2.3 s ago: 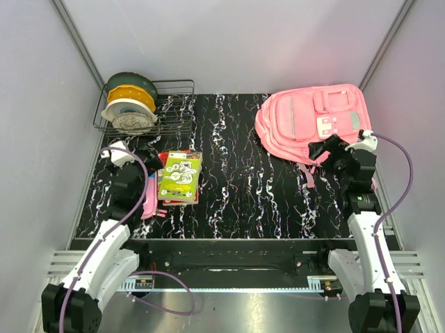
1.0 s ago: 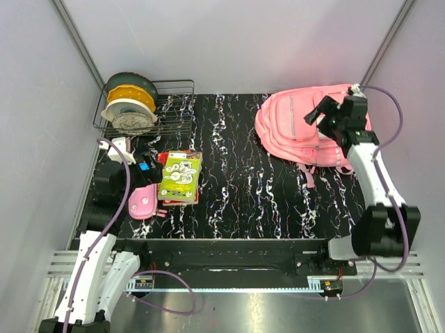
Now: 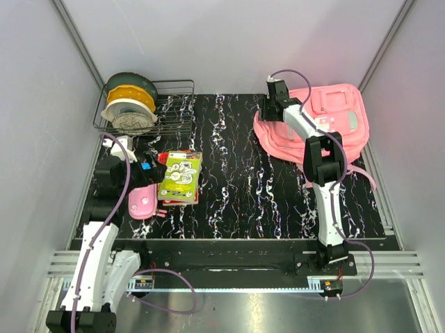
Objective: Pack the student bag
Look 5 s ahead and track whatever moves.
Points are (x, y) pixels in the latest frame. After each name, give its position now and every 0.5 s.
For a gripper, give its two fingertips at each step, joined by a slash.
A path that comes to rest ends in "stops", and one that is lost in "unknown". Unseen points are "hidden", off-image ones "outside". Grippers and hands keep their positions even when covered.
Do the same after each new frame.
pink backpack: (311, 125) (299, 134) (292, 144) (290, 148) (290, 148) (292, 148) (293, 147) (286, 146) (284, 144) (283, 140) (281, 137)
robot's left gripper: (143, 170)/(165, 166) (149, 170)/(170, 167) (161, 163)/(178, 162) (211, 156)/(230, 161) (231, 177)/(250, 178) (238, 172)/(257, 171) (246, 170)/(258, 168) (234, 162)/(236, 161) (234, 155)/(235, 155) (234, 150)/(235, 151) (232, 133)/(233, 133)
robot's right gripper: (260, 119)/(270, 119) (252, 136)/(253, 136) (247, 167)/(261, 164) (307, 156)/(328, 167) (315, 177)/(332, 192) (313, 178)/(330, 193) (309, 178)/(327, 191) (306, 179)/(320, 188) (300, 182)/(312, 189) (297, 182)/(308, 190) (292, 176)/(303, 182)

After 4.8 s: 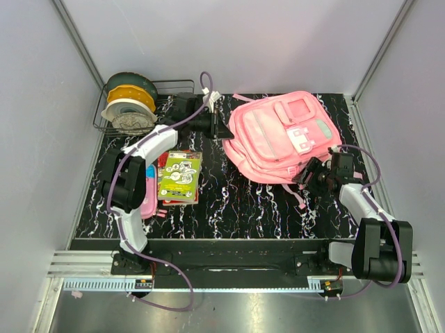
pink backpack: (282, 137) (280, 136) (278, 135) (277, 135) (279, 135) (278, 136) (279, 137) (280, 138) (279, 142) (279, 145) (278, 148)
robot's left gripper: (233, 136)/(234, 136) (232, 133)/(233, 133) (231, 125)/(232, 125) (231, 123)/(232, 123) (232, 125)/(232, 125) (230, 130)/(231, 130) (231, 133)/(232, 133) (231, 133)/(232, 133) (233, 135)/(234, 135) (232, 143)/(233, 143) (235, 152)/(235, 152)
robot's right gripper: (294, 179)/(306, 187) (289, 175)/(299, 181) (286, 176)/(293, 181) (283, 178)/(290, 182) (285, 182)/(288, 184) (286, 182)/(286, 182) (286, 182)/(290, 185) (288, 184)/(288, 184) (265, 191)/(265, 191) (271, 186)/(271, 186) (256, 195)/(256, 195)

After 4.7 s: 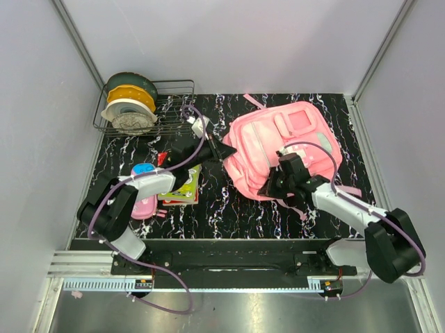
pink backpack: (282, 150) (275, 147) (269, 143) (278, 149) (289, 154) (292, 155) stops
robot's left gripper: (236, 150)/(237, 150) (233, 152)/(234, 152) (234, 165)/(234, 165) (246, 165)/(246, 165) (241, 168)/(252, 172) (233, 183)/(245, 189) (240, 195)/(252, 204) (246, 190)/(256, 198) (249, 192)/(256, 198) (252, 193)/(257, 197) (255, 197)/(256, 198)
robot's right gripper: (259, 193)/(259, 193) (253, 194)/(253, 194) (250, 182)/(250, 182) (246, 181)/(246, 181) (254, 187)/(254, 187) (249, 187)/(261, 191) (271, 190)/(282, 198) (273, 191)/(285, 200) stops

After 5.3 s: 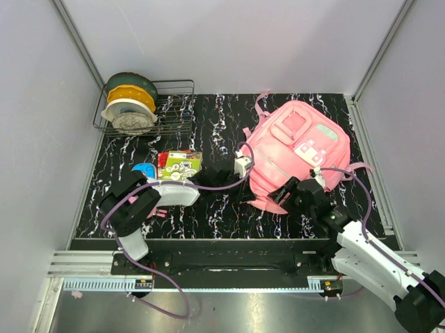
pink backpack: (294, 156) (293, 157) (289, 155) (287, 154) (285, 152) (284, 151) (284, 152) stops
robot's left gripper: (255, 198)/(256, 198) (255, 198)/(256, 198) (255, 201)/(256, 201) (256, 202)/(256, 202) (251, 198)/(252, 198) (238, 184)/(238, 185) (249, 193)/(250, 193) (257, 191)/(258, 192) (261, 194)/(262, 195) stops
robot's right gripper: (270, 195)/(281, 204) (270, 194)/(277, 203) (276, 193)/(279, 198) (276, 196)/(276, 196) (283, 189)/(283, 189) (296, 184)/(296, 184) (276, 181)/(286, 194) (275, 184)/(280, 198) (274, 188)/(277, 199) (274, 191)/(274, 191) (276, 191)/(276, 191)

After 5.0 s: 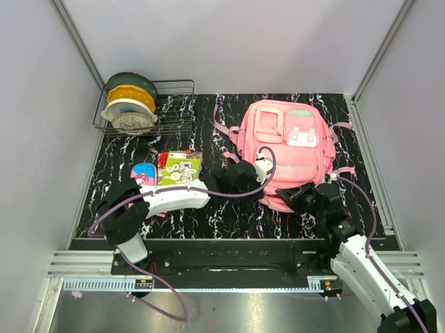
pink backpack: (285, 155) (285, 155) (285, 158) (282, 152) (280, 147) (280, 146) (280, 146) (280, 149) (279, 152) (274, 149) (272, 149)
robot's left gripper: (262, 194)/(263, 195) (242, 175)/(242, 176) (229, 161)/(241, 167) (228, 162)/(247, 173) (232, 169)/(251, 178) (239, 171)/(254, 171) (247, 175)/(259, 171) (255, 179)/(267, 174) (259, 169)/(261, 168) (245, 164)/(247, 162) (246, 160)/(247, 159)
robot's right gripper: (277, 191)/(277, 191) (288, 188)/(288, 188) (290, 188)/(290, 188) (281, 179)/(281, 179) (277, 168)/(277, 168) (277, 168)/(277, 168) (278, 168)/(278, 168) (275, 173)/(275, 173) (276, 178)/(276, 178) (272, 177)/(283, 186) (275, 183)/(285, 194)

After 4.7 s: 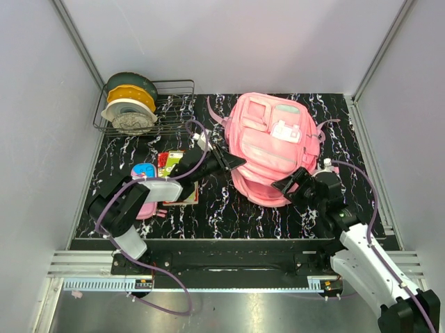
robot's left gripper: (244, 161)/(246, 160) (247, 160)/(248, 158) (247, 157)/(248, 156) (247, 158)/(248, 157) (239, 164)/(251, 161) (193, 158)/(215, 158) (161, 171)/(183, 166) (164, 178)/(185, 174) stops
robot's right gripper: (273, 184)/(284, 194) (278, 175)/(286, 187) (275, 171)/(281, 184) (277, 174)/(279, 180) (289, 164)/(289, 164) (294, 164)/(294, 164) (293, 164)/(293, 164) (282, 167)/(286, 173) (257, 177)/(266, 181) (211, 168)/(221, 173) (196, 171)/(206, 177)

